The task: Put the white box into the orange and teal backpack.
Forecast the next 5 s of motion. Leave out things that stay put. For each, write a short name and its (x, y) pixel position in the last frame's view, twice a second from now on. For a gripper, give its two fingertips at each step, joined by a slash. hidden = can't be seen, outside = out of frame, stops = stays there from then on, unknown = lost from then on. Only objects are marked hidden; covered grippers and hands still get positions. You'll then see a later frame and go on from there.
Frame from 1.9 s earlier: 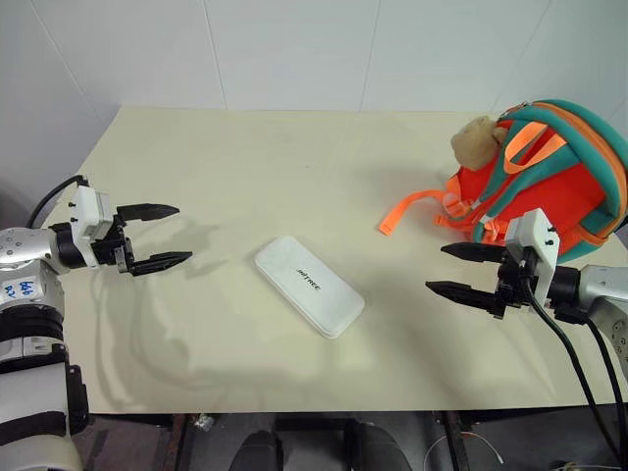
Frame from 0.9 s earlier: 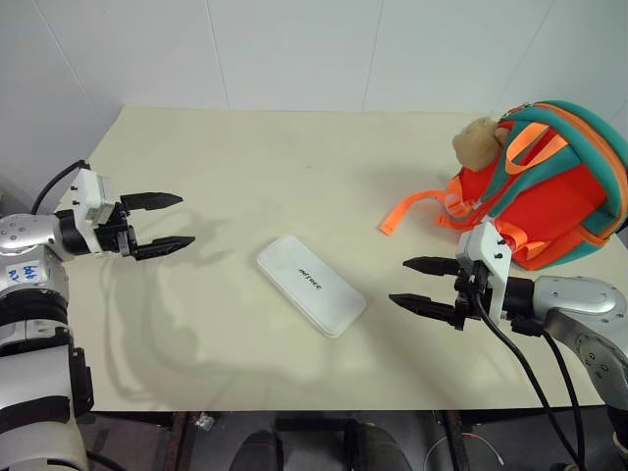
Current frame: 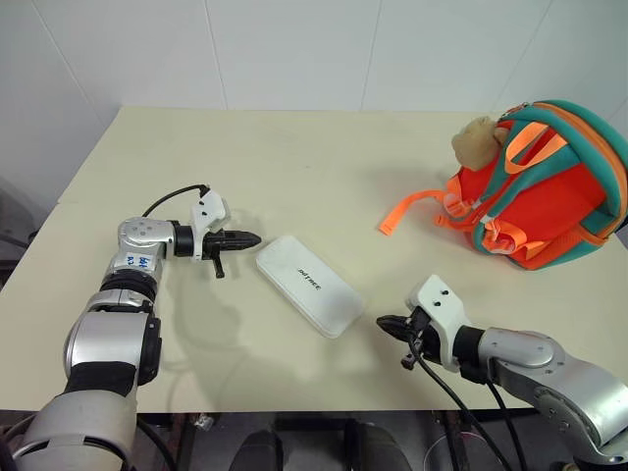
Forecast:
white box: (310, 287) (310, 287) (304, 283) (289, 288) (282, 287) (278, 291) (285, 292) (289, 292) (297, 299) (308, 309) (310, 311)
orange and teal backpack: (541, 184) (541, 184) (541, 184) (541, 184) (534, 183) (527, 180) (534, 183) stops
tan plush zipper charm: (477, 143) (477, 143) (477, 143) (477, 143) (468, 143) (458, 141) (469, 143) stops
left gripper: (261, 238)/(261, 241) (267, 245)/(266, 248) (255, 252)/(254, 256) (247, 278)/(246, 282) (237, 278)/(236, 282) (212, 288)/(212, 291) (218, 282)/(218, 285) (233, 272)/(233, 276) (241, 280)/(241, 283) (247, 296)/(246, 299) (243, 287)/(245, 294)
right gripper: (377, 319)/(376, 322) (357, 321)/(356, 324) (351, 312)/(350, 315) (350, 303)/(349, 306) (351, 300)/(350, 303) (352, 299)/(351, 302) (350, 296)/(349, 299) (351, 295)/(350, 297) (358, 296)/(357, 299) (370, 299)/(369, 302) (395, 285)/(389, 293)

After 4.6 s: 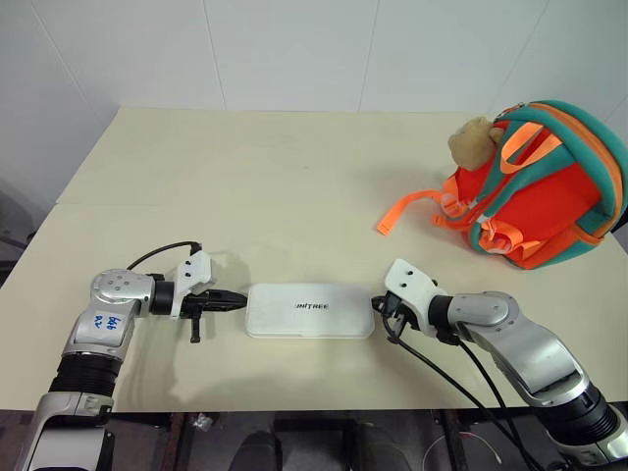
white box: (310, 311) (310, 312) (310, 312) (310, 312) (310, 312) (310, 312) (310, 312) (309, 313) (308, 312) (303, 308) (292, 304)
left gripper: (248, 299)/(247, 302) (241, 284)/(244, 292) (234, 268)/(240, 283) (236, 272)/(244, 287) (234, 285)/(240, 293) (232, 298)/(237, 298) (239, 302)/(245, 300) (248, 306)/(255, 304) (258, 308)/(266, 305) (275, 308)/(283, 302) (262, 300)/(269, 295)
right gripper: (372, 299)/(371, 302) (401, 282)/(394, 291) (430, 264)/(417, 280) (420, 264)/(401, 289) (405, 267)/(387, 295) (391, 270)/(372, 301) (388, 270)/(370, 301) (385, 270)/(368, 301) (383, 270)/(367, 301) (381, 270)/(364, 301) (379, 270)/(361, 301)

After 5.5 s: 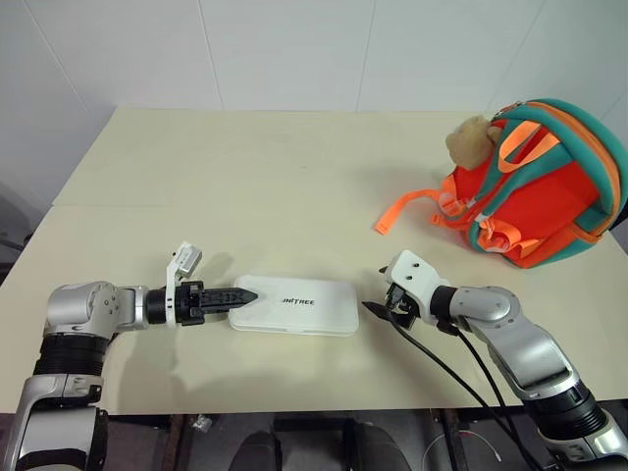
white box: (293, 305) (302, 307) (302, 299) (298, 280) (289, 257) (290, 243) (288, 247) (284, 255) (283, 259) (252, 244) (232, 233)
orange and teal backpack: (537, 184) (537, 184) (537, 184) (537, 184) (537, 184) (537, 184) (535, 182) (530, 178) (522, 173) (479, 182) (421, 209)
tan plush zipper charm: (472, 143) (472, 143) (472, 143) (472, 143) (472, 143) (472, 143) (469, 142) (462, 138) (454, 135) (399, 157) (338, 203)
left gripper: (252, 301)/(258, 296) (259, 306)/(266, 302) (262, 296)/(267, 291) (259, 278)/(264, 273) (249, 257)/(253, 251) (246, 246)/(251, 238) (245, 250)/(249, 242) (242, 257)/(246, 249) (241, 261)/(245, 253) (214, 247)/(217, 239) (195, 236)/(197, 228)
right gripper: (379, 270)/(361, 301) (379, 267)/(362, 299) (383, 265)/(367, 296) (390, 258)/(371, 290) (457, 235)/(426, 260) (519, 212)/(479, 227) (506, 193)/(467, 202) (485, 176)/(449, 185) (479, 166)/(450, 173) (417, 180)/(391, 192) (375, 226)/(352, 245)

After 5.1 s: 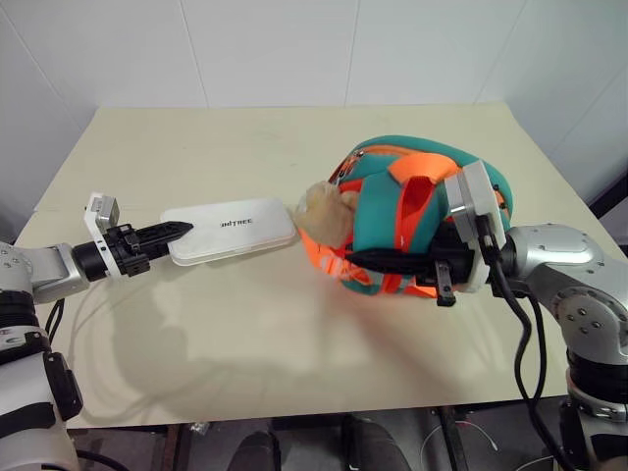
white box: (229, 232) (222, 217) (216, 197) (219, 186) (243, 203) (279, 219) (331, 235) hidden hidden hidden hidden
orange and teal backpack: (409, 216) (405, 244) (405, 257) (407, 255) (410, 253) (413, 256) (413, 258) (413, 257) (410, 256) (407, 253) (405, 252)
tan plush zipper charm: (326, 214) (322, 254) (326, 270) (334, 267) (338, 265) (338, 267) (338, 273) (332, 269) (329, 267) stops
left gripper: (191, 235)/(193, 226) (183, 219)/(185, 211) (169, 198)/(171, 195) (160, 188)/(163, 192) (183, 196)/(187, 209) (228, 199)/(229, 220) (286, 209)/(283, 232) (343, 223)/(339, 246) (352, 224)/(346, 253) (332, 211)/(327, 251) (302, 197)/(301, 247)
right gripper: (368, 236)/(345, 257) (384, 275)/(364, 303) (400, 290)/(382, 323) (407, 285)/(389, 317) (409, 283)/(392, 314) (408, 285)/(390, 317) (406, 285)/(388, 316) (400, 281)/(382, 313) (394, 278)/(377, 309) (391, 276)/(373, 306) (390, 275)/(372, 305)

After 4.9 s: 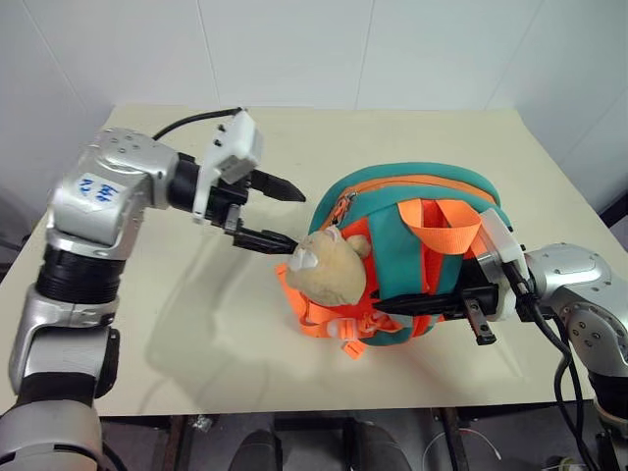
orange and teal backpack: (405, 252) (405, 252) (401, 244) (400, 243) (400, 242) (392, 241) (380, 243) (370, 244) (371, 243) (374, 243) (380, 245)
tan plush zipper charm: (328, 267) (328, 267) (324, 257) (326, 250) (329, 241) (303, 231) (265, 241) (235, 249) (247, 268) (257, 281) (264, 279)
left gripper: (306, 199)/(302, 248) (287, 190)/(297, 244) (312, 219)/(333, 268) (317, 228)/(335, 268) (323, 230)/(335, 255) (294, 221)/(301, 242) (255, 230)/(259, 251) (227, 237)/(229, 257) (239, 256)/(239, 275) (239, 260)/(239, 282) (214, 240)/(218, 268)
right gripper: (390, 275)/(372, 305) (390, 275)/(372, 305) (387, 265)/(369, 294) (384, 263)/(365, 292) (381, 262)/(362, 291) (381, 264)/(362, 293) (383, 269)/(364, 298) (385, 273)/(366, 302) (385, 272)/(366, 302) (392, 269)/(375, 300) (411, 263)/(398, 301)

